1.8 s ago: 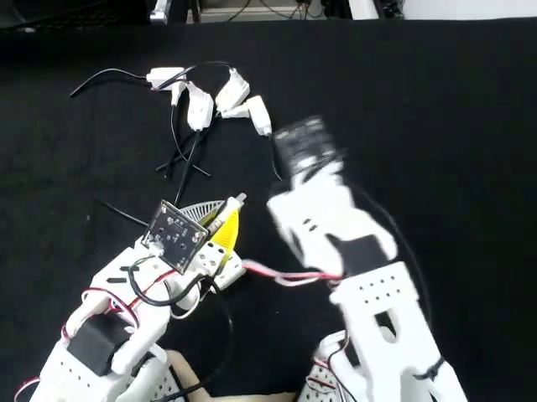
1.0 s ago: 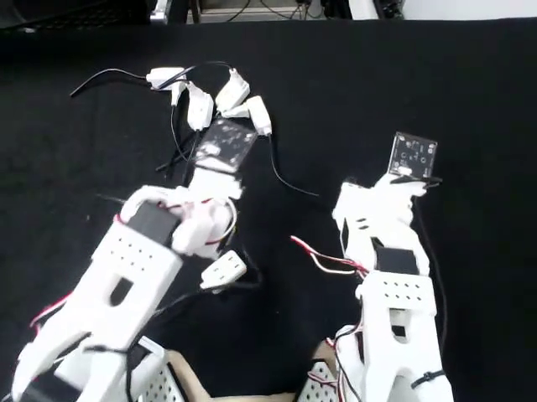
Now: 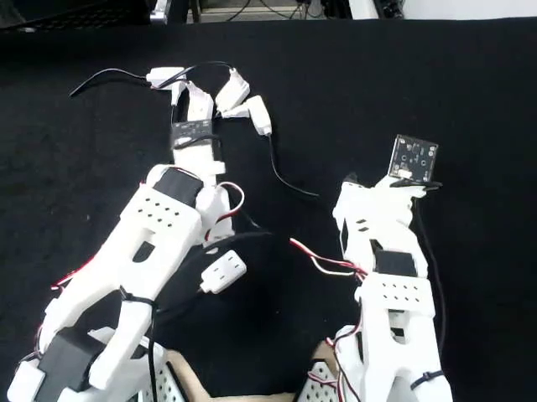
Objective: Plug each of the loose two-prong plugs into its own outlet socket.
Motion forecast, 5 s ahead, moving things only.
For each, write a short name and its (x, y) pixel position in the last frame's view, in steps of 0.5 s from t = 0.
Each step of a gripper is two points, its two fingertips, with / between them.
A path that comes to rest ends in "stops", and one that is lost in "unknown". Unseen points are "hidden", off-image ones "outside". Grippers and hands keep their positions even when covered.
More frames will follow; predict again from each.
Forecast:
white two-prong plug with black cord: hidden (204, 246) (211, 254) hidden hidden hidden hidden hidden (225, 256) stops
left gripper: (199, 235)/(218, 235) (196, 245)/(212, 236) (202, 255)/(219, 245) (207, 258)/(224, 247) (212, 260)/(229, 249) (217, 262)/(233, 251) (215, 260)/(231, 249) (215, 260)/(231, 249) stops

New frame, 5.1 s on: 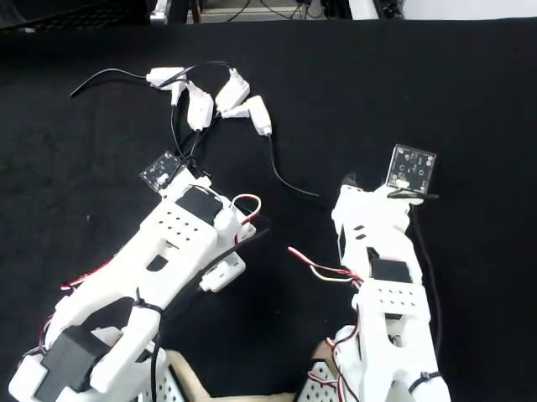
white two-prong plug with black cord: (225, 258) hidden hidden hidden (224, 267) (224, 270) (225, 271) (226, 272) (226, 272) (226, 272) hidden
white outlet socket with black cord: (223, 272) (224, 273) (224, 275) (220, 278) (215, 282) (213, 284) (212, 284) (211, 285) (211, 285) (211, 285) (208, 281)
left gripper: (216, 265)/(232, 254) (217, 266)/(234, 255) (217, 267)/(234, 256) (215, 269)/(232, 258) (214, 273)/(232, 259) (211, 275)/(240, 254) (187, 267)/(240, 228) (138, 257)/(205, 193) (65, 270)/(93, 183) (65, 290)/(91, 214) (65, 290)/(91, 214)
right gripper: (353, 173)/(371, 181) (353, 173)/(371, 181) (353, 173)/(371, 181) (353, 173)/(371, 181) (353, 173)/(371, 181) (353, 176)/(370, 183) (352, 178)/(370, 185) (341, 183)/(359, 189) (281, 217)/(299, 211) (226, 277)/(229, 253) (207, 290)/(204, 261)

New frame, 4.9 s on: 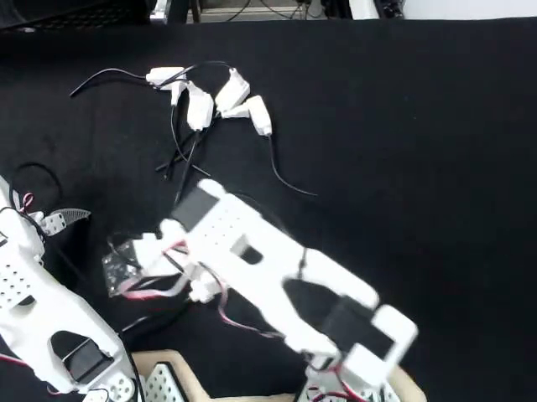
white outlet socket with black cord: (211, 285) (197, 266) (184, 247) (172, 215) (173, 146) (185, 131) hidden hidden hidden (208, 141) (208, 141)
left gripper: (65, 290)/(91, 214) (65, 290)/(91, 214) (65, 290)/(91, 214) (65, 290)/(91, 214) (65, 290)/(91, 214) (65, 290)/(91, 214) (65, 290)/(90, 214) (54, 275)/(90, 201) (40, 257)/(89, 185) (26, 238)/(89, 170) (33, 250)/(114, 191)
right gripper: (210, 294)/(206, 265) (197, 277)/(195, 249) (184, 259)/(183, 233) (172, 228)/(174, 204) (166, 156)/(178, 136) (179, 139)/(196, 120) (184, 127)/(209, 106) (277, 92)/(298, 84) (391, 51)/(407, 61) (506, 10)/(515, 38) (516, 51)/(535, 82)

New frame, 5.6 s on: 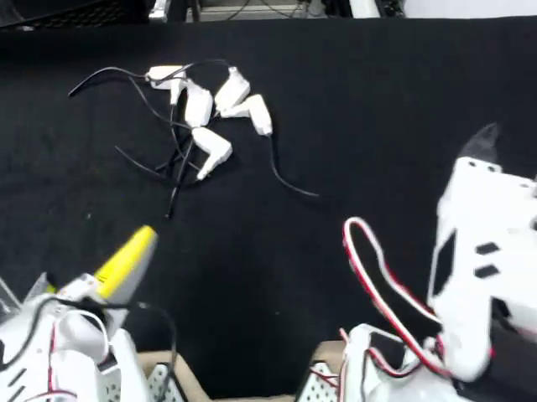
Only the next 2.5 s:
left gripper: (46, 273)/(152, 228) (81, 259)/(191, 251) (86, 243)/(182, 219) (93, 265)/(193, 259) (94, 270)/(195, 267) (94, 270)/(195, 267)
right gripper: (497, 124)/(535, 155) (379, 183)/(460, 188) (340, 211)/(393, 213) (335, 252)/(362, 248) (334, 268)/(352, 263) (334, 270)/(352, 265)

